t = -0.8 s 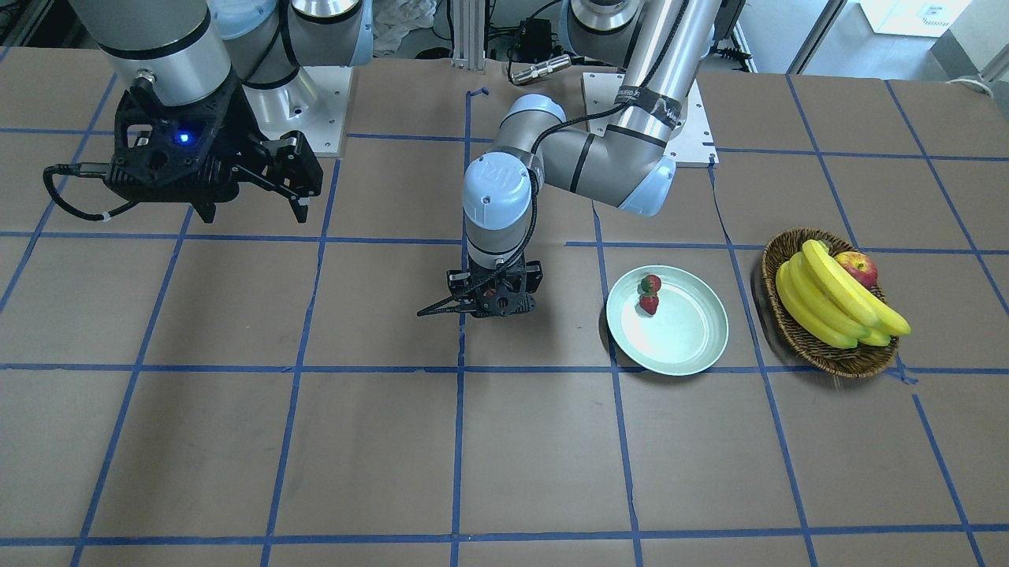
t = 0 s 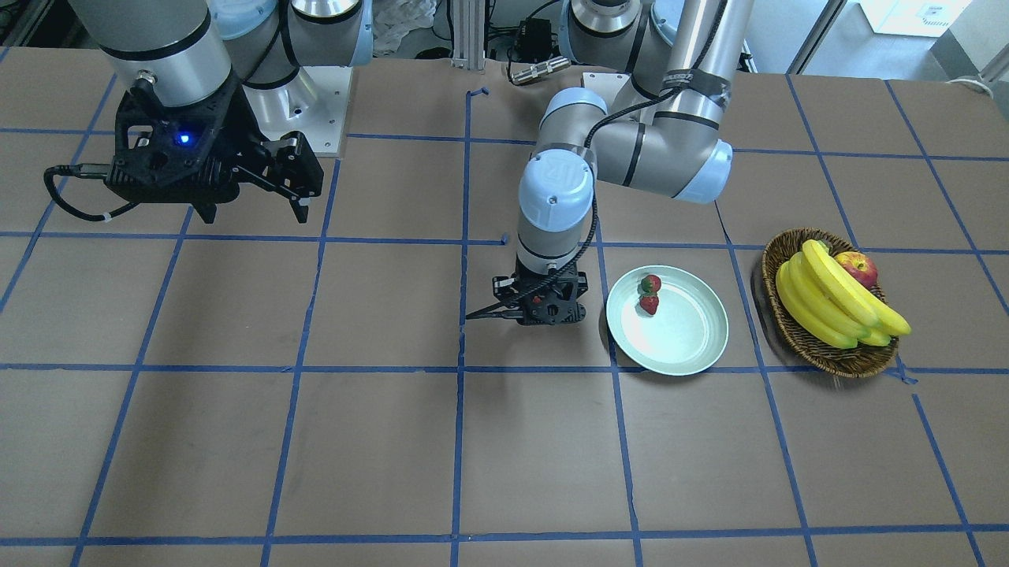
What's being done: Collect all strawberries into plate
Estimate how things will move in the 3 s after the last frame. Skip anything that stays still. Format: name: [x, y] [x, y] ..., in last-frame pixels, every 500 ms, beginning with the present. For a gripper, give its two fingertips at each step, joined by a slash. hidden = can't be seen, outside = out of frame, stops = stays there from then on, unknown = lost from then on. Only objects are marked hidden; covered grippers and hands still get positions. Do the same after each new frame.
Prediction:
robot's left gripper: [547, 312]/[527, 313] [635, 324]/[614, 324] [683, 317]/[662, 316] [717, 312]/[661, 311] [721, 298]/[653, 295] [695, 266]/[616, 265] [678, 238]/[599, 233]

